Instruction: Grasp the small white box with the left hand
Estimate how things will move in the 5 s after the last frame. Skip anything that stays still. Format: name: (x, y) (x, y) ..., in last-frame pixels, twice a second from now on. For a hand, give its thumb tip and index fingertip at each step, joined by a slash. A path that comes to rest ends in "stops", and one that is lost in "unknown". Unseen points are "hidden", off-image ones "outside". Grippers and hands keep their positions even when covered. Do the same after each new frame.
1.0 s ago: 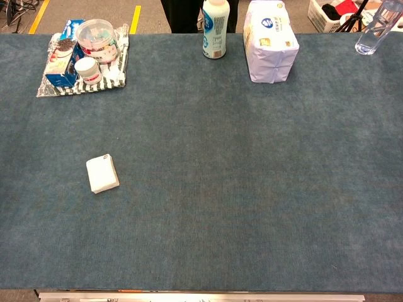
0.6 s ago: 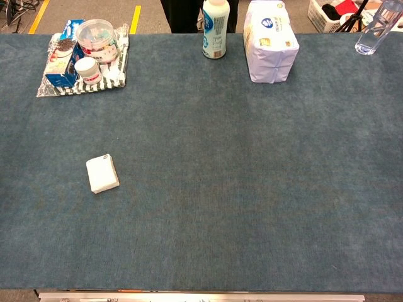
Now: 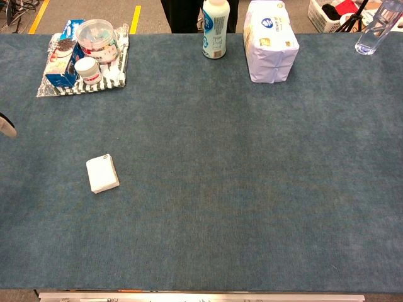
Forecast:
small white box: (103, 173) (103, 173) (103, 173) (103, 173) (103, 173) (103, 173) (103, 173) (99, 176) (93, 180) stops
left robot hand: (0, 151)/(15, 135) (21, 158)/(52, 148) (45, 177)/(77, 148) (54, 186)/(92, 154) (59, 190)/(100, 157) (67, 191)/(108, 160) (75, 192)/(116, 163) (80, 192)/(113, 168) (82, 192)/(107, 174) (82, 192)/(111, 172) (84, 194)/(113, 172)

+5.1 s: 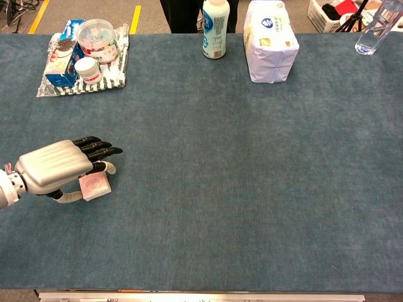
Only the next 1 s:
left robot hand: (84, 194)/(113, 172) (80, 196)/(100, 180) (82, 185)/(111, 157)

